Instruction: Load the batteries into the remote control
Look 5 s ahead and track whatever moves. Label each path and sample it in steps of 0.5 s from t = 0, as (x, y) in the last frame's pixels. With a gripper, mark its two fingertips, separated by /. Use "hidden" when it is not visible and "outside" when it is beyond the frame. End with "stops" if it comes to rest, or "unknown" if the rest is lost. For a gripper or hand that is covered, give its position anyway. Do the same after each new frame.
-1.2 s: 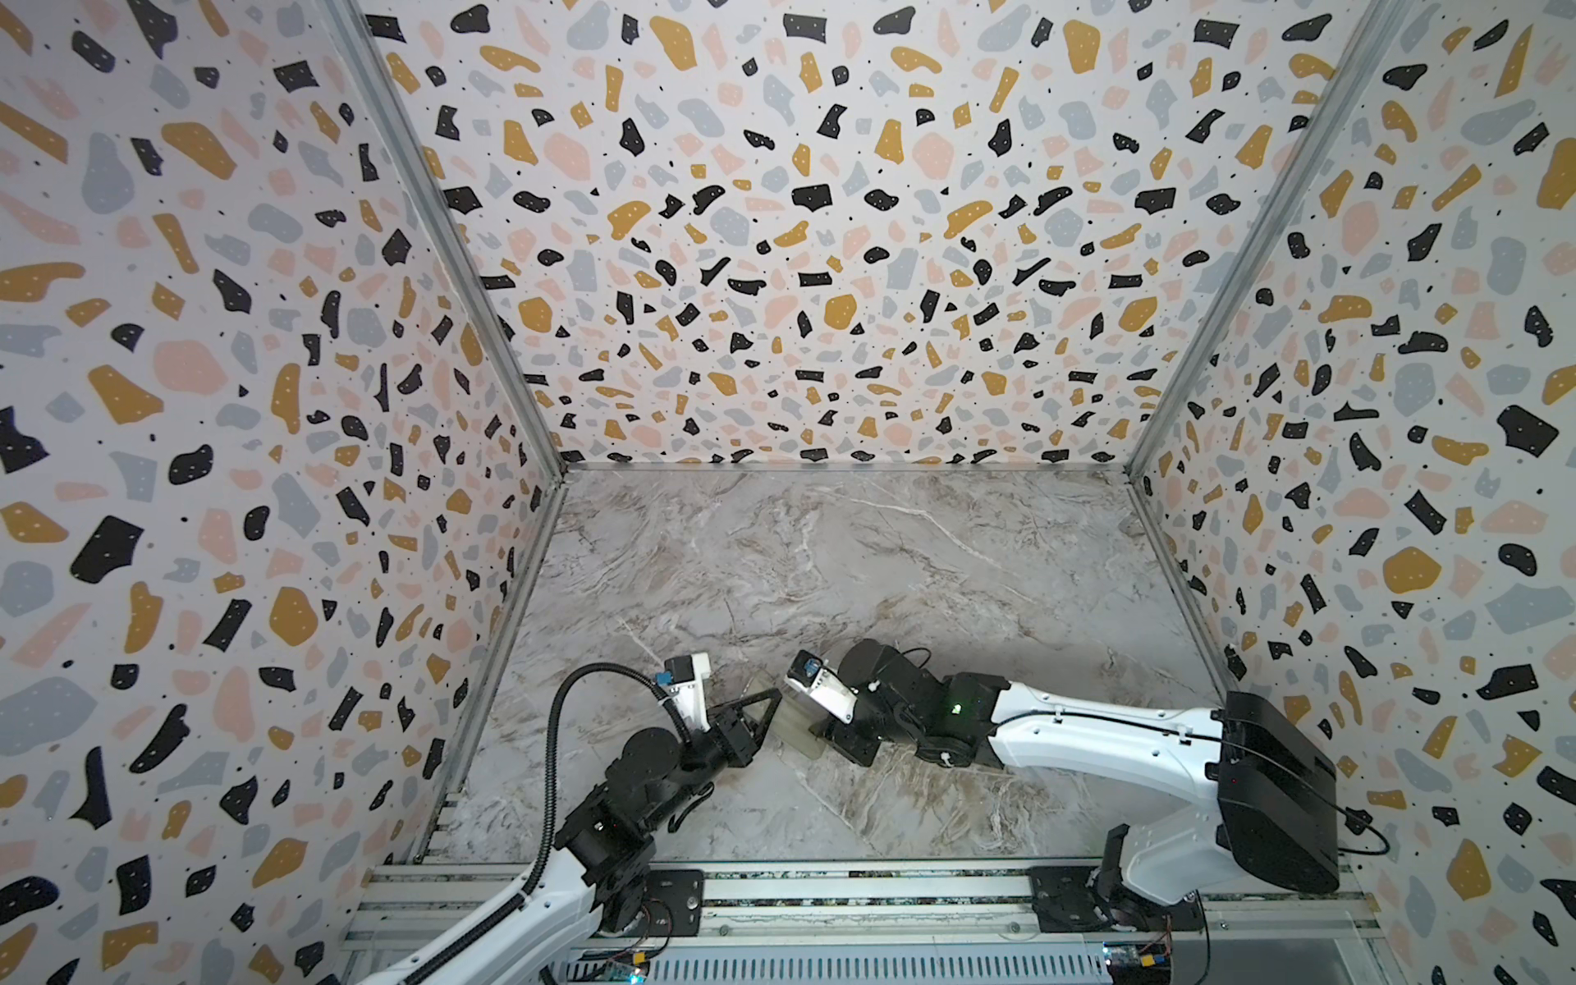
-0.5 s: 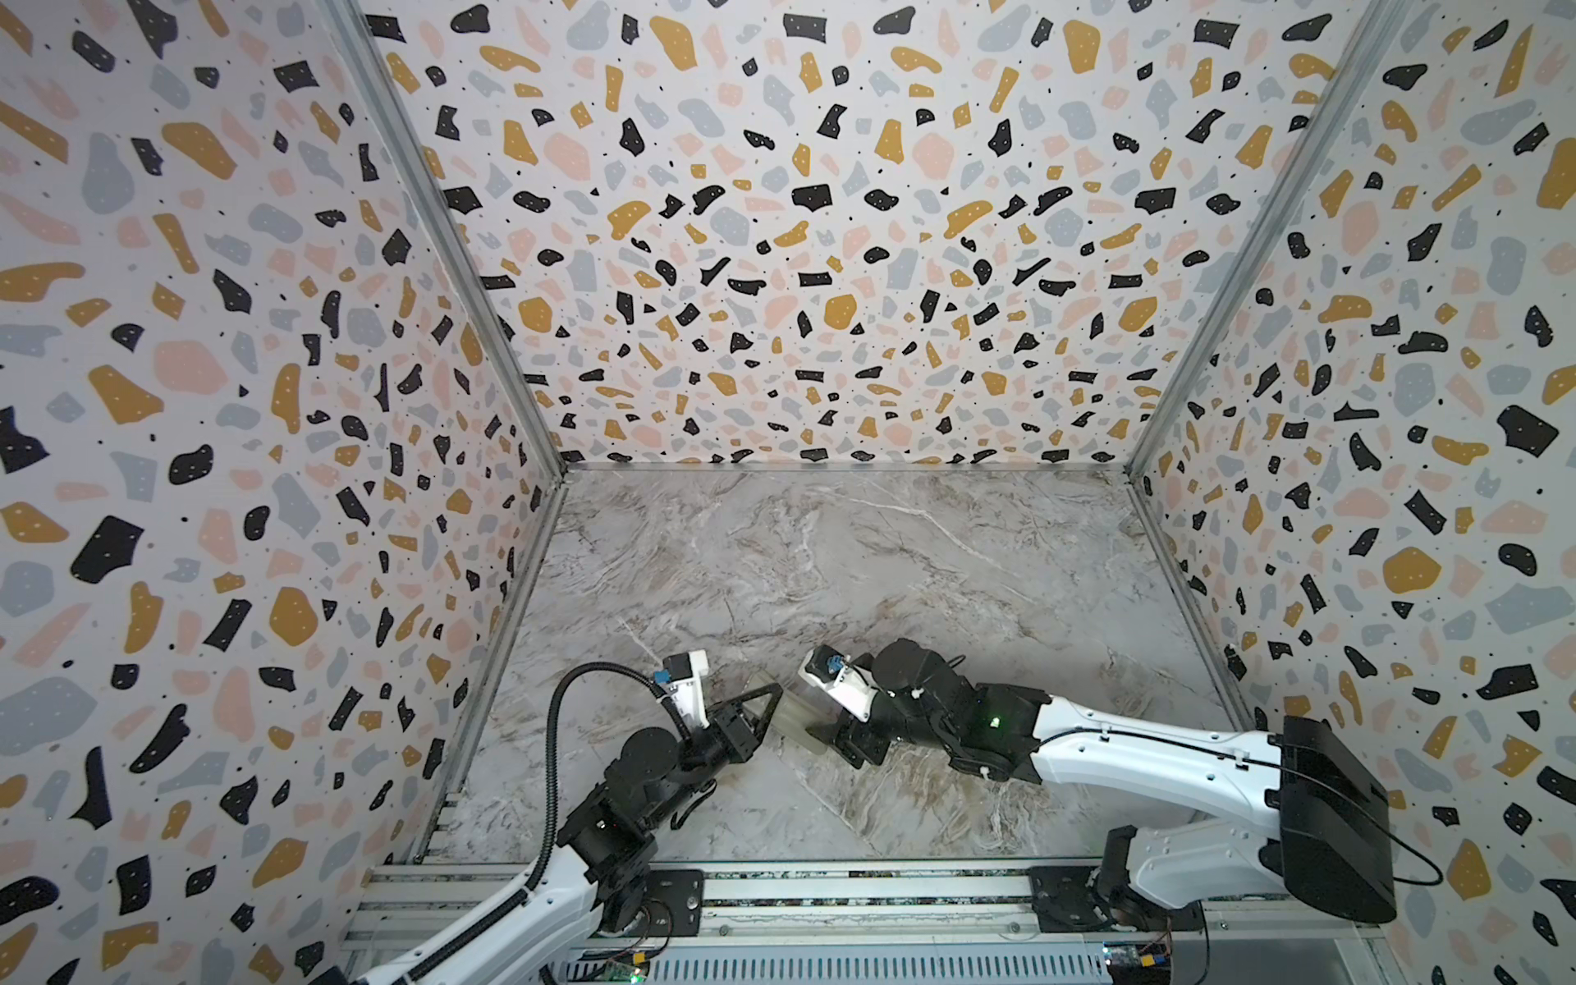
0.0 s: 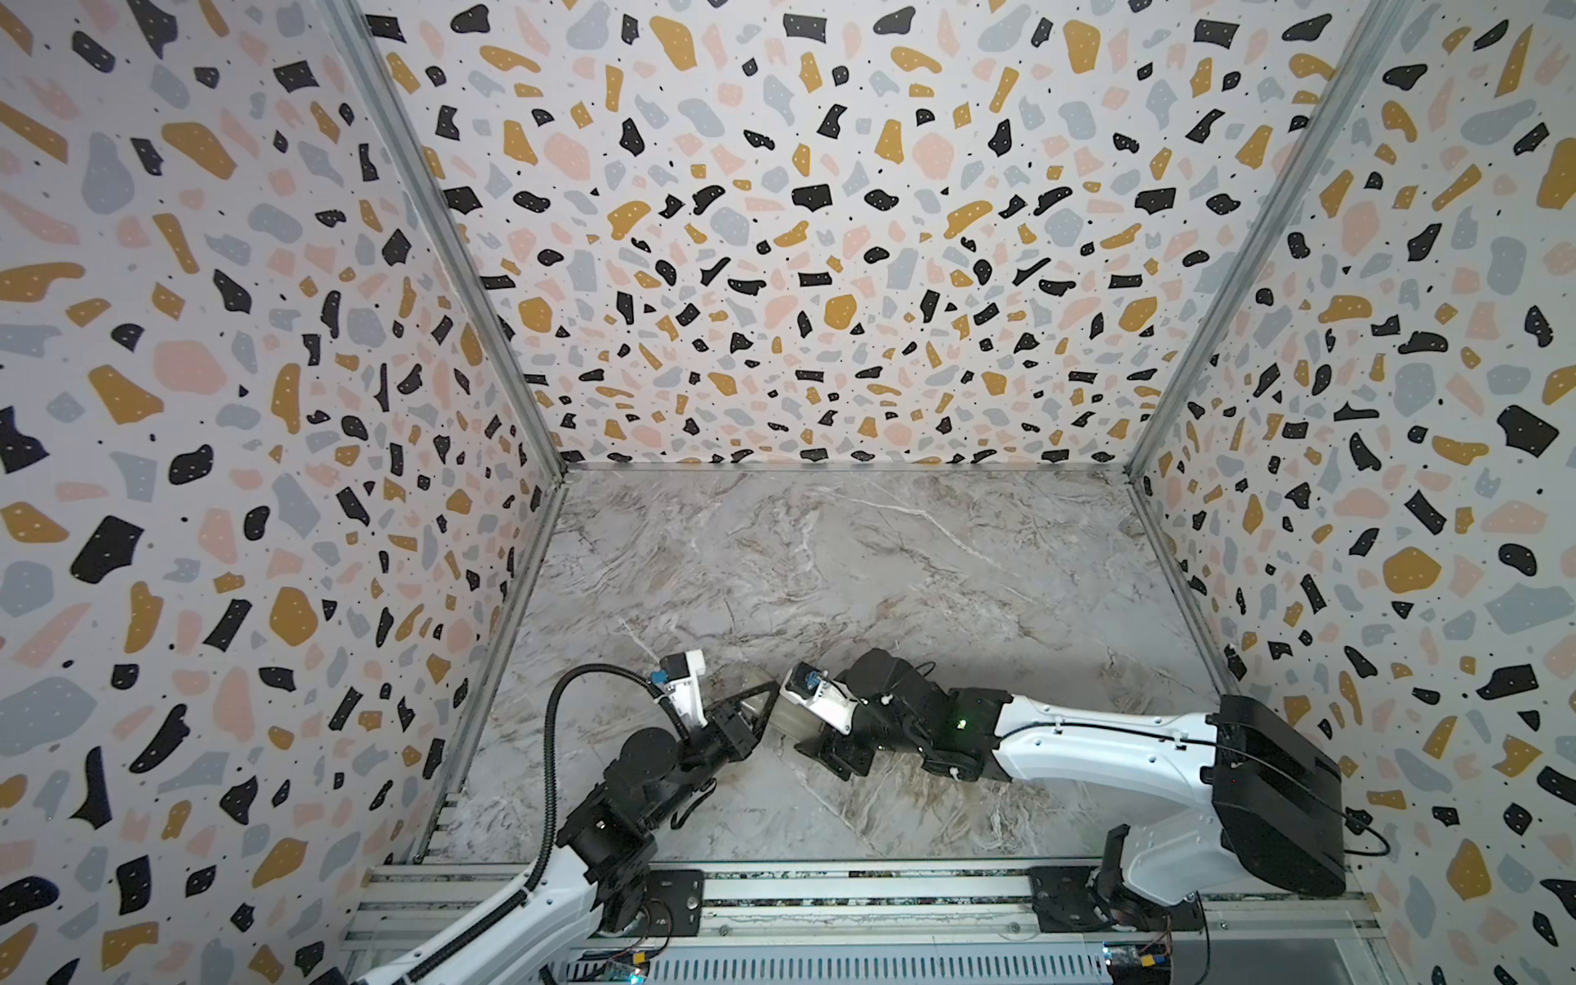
white remote control: hidden hidden hidden (836, 673) (845, 694) (849, 715) (850, 715) (837, 712) (813, 682) (798, 704) (792, 733)
robot's left gripper: (771, 689)/(777, 687) (772, 688)/(777, 685) (769, 693)/(792, 689) (785, 691)/(819, 714) (821, 679)/(846, 728) (845, 683)/(863, 734) (855, 698)/(864, 730) (838, 686)/(852, 714) (802, 656)/(831, 666) (784, 686)/(816, 690) (776, 714)/(808, 715)
robot's right gripper: (797, 748)/(817, 700) (797, 743)/(811, 709) (812, 734)/(827, 701) (851, 709)/(865, 678) (859, 737)/(861, 701) (866, 767)/(858, 729) (867, 769)/(857, 732) (864, 760)/(857, 713) (872, 720)/(886, 665) (884, 707)/(913, 658) (884, 718)/(915, 671)

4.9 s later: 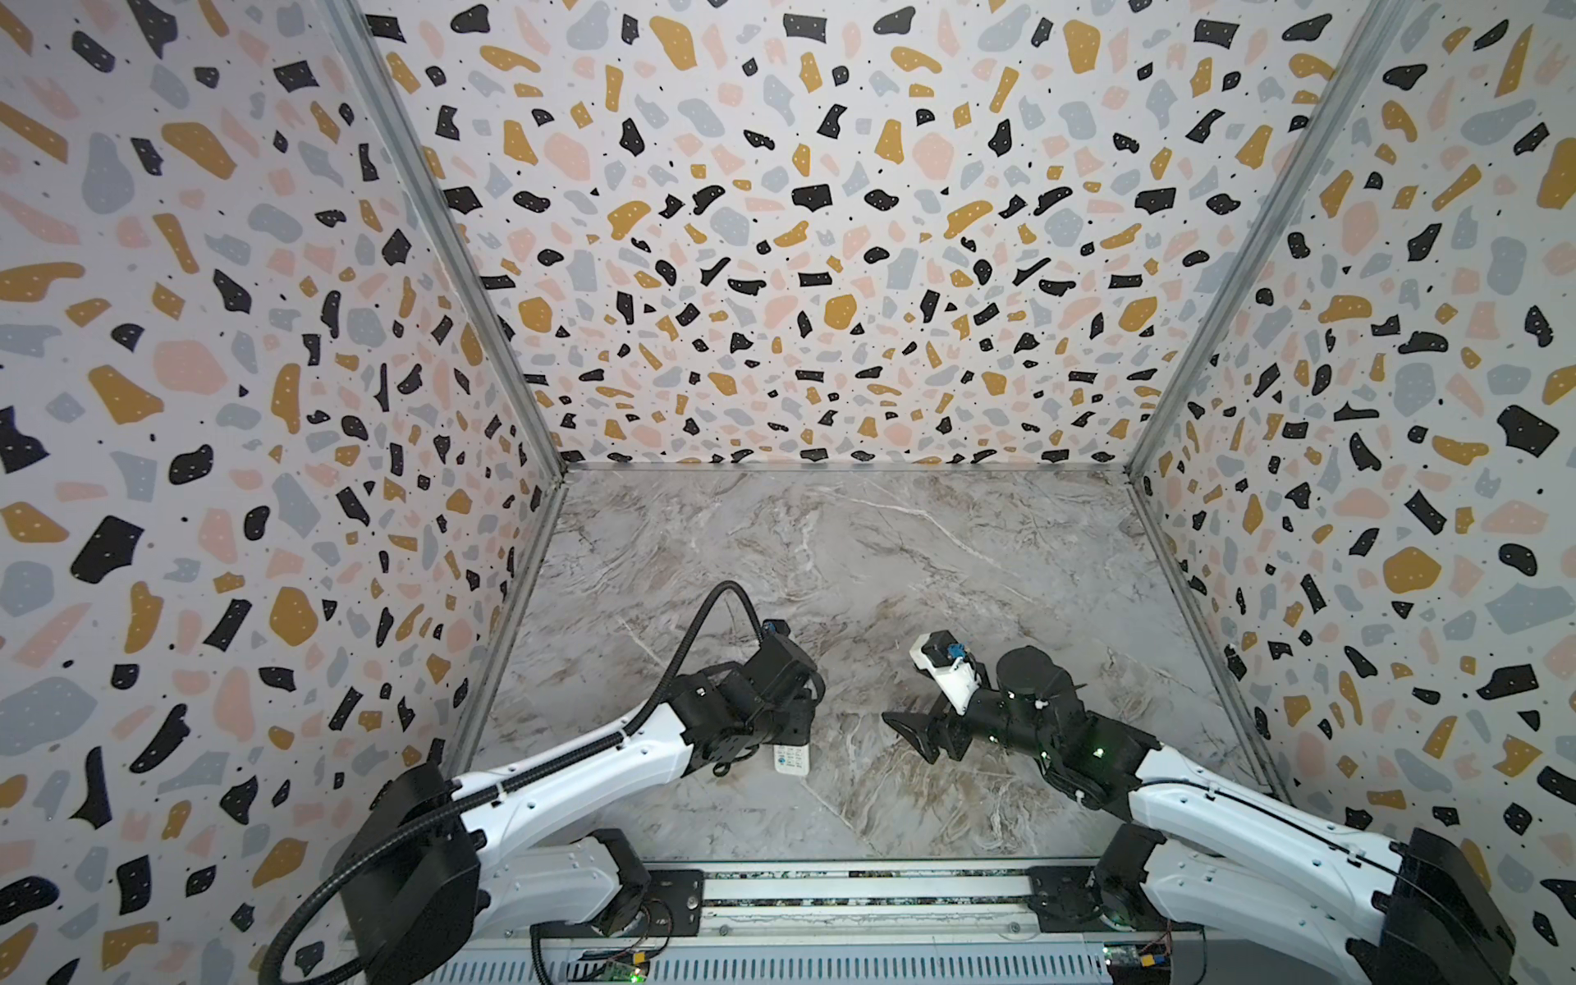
robot's left gripper: (777, 711)/(809, 712) (775, 729)/(808, 730) (774, 735)/(806, 735) (772, 735)/(803, 733) (748, 734)/(803, 726) (659, 647)/(729, 630) (585, 651)/(655, 620) (585, 652)/(651, 625) (581, 637)/(646, 614) stops
robot's right gripper: (884, 717)/(915, 670) (882, 719)/(913, 672) (881, 722)/(912, 675) (879, 722)/(910, 675) (873, 713)/(904, 664) (917, 676)/(966, 637) (1013, 635)/(1080, 632) (1023, 627)/(1090, 625) (1018, 617)/(1084, 612) (1038, 604)/(1102, 606) (1035, 604)/(1098, 606)

